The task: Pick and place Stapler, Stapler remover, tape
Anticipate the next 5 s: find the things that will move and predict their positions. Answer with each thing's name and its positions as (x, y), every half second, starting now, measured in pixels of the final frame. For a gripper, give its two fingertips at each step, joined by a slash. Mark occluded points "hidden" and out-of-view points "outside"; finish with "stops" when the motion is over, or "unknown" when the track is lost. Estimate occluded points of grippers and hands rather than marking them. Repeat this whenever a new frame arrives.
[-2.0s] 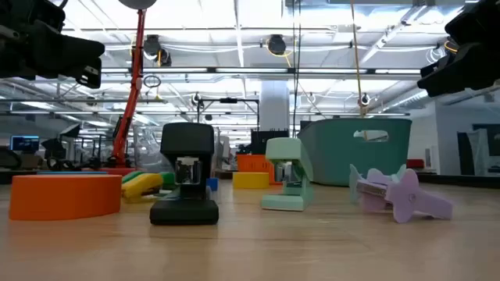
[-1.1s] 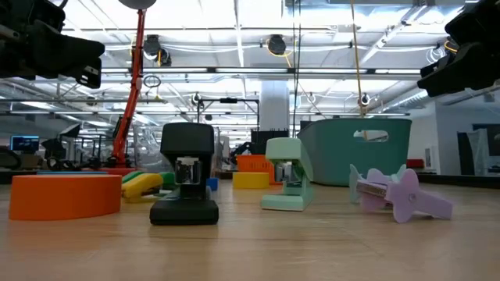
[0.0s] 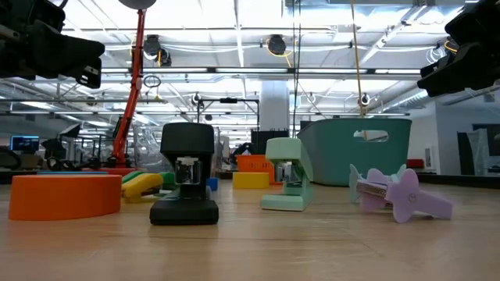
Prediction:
robot's left gripper: (102, 49)/(99, 48) (102, 49)/(99, 48) (102, 49)/(99, 48) (102, 49)/(100, 48) (115, 52)/(113, 51) (111, 5)/(110, 3) outside outside outside (76, 21)/(76, 18) (70, 55)/(70, 52)
robot's right gripper: (427, 84)/(426, 84) (427, 84)/(426, 84) (425, 81)/(424, 82) outside (413, 8)/(412, 9) outside outside outside outside outside outside

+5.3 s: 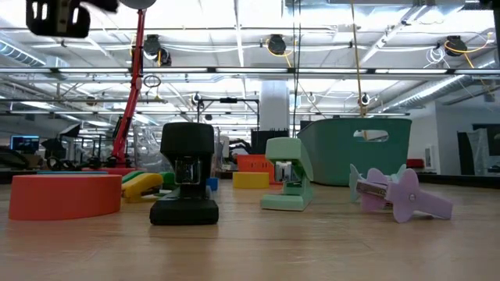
mint green staple remover: (378, 184) (378, 184) (378, 184) (376, 184) (374, 184) (371, 184) (372, 184) (368, 180) (330, 138) (276, 63) (263, 85)
mint green stapler: (287, 175) (287, 175) (287, 175) (287, 175) (287, 175) (287, 175) (287, 175) (287, 175) (283, 175) (273, 174) (273, 174)
robot's left gripper: (114, 9)/(115, 4) outside (32, 18)/(28, 13) outside outside outside outside outside outside outside (1, 44)/outside
robot's right gripper: outside outside (429, 93)/(462, 125) (381, 160)/(415, 180) (391, 184)/(421, 194) (373, 178)/(395, 187) (393, 182)/(405, 187) (396, 185)/(397, 186) (355, 153)/(356, 153) (293, 60)/(293, 60) (277, 89)/(277, 89)

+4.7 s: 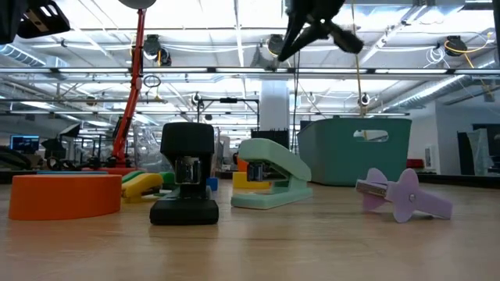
mint green staple remover: (267, 59) (261, 102) hidden hidden hidden hidden hidden hidden hidden hidden hidden
teal plastic bin: (353, 151) (353, 151) (353, 151) (351, 151) (348, 151) (335, 151) stops
robot's left gripper: outside outside outside outside outside outside (34, 45)/(32, 42) outside outside outside outside
robot's right gripper: (282, 64)/(282, 64) (275, 103)/(275, 103) (276, 144)/(276, 144) (279, 157)/(279, 157) (260, 150)/(270, 153) outside/(219, 7) outside outside outside outside (429, 152)/(418, 162)

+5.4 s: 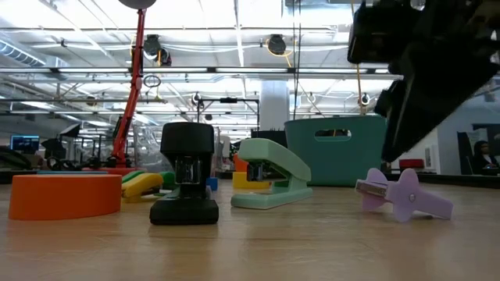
purple staple remover: (404, 196) (404, 196) (404, 196) (404, 196) (402, 196) (383, 170) (316, 43) hidden hidden hidden hidden
robot's right gripper: (403, 158)/(393, 167) (398, 175)/(390, 184) (393, 173)/(387, 180) (386, 172)/(381, 178) (382, 185)/(378, 191) (372, 196)/(372, 196) (306, 55)/(306, 56) outside outside outside outside

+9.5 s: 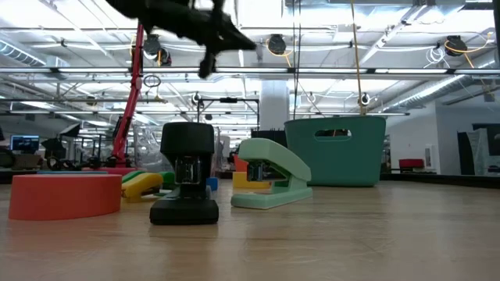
purple staple remover: (259, 53) (275, 114) (274, 138) hidden hidden hidden hidden hidden hidden hidden hidden
robot's left gripper: (257, 44)/(257, 44) (273, 102)/(273, 102) (275, 126)/(275, 126) (266, 140)/(266, 140) (263, 144)/(263, 144) (262, 148)/(262, 148) (261, 149)/(261, 149) (261, 149)/(262, 149) (261, 149)/(263, 149) (257, 152)/(266, 147) (279, 133)/(289, 124)

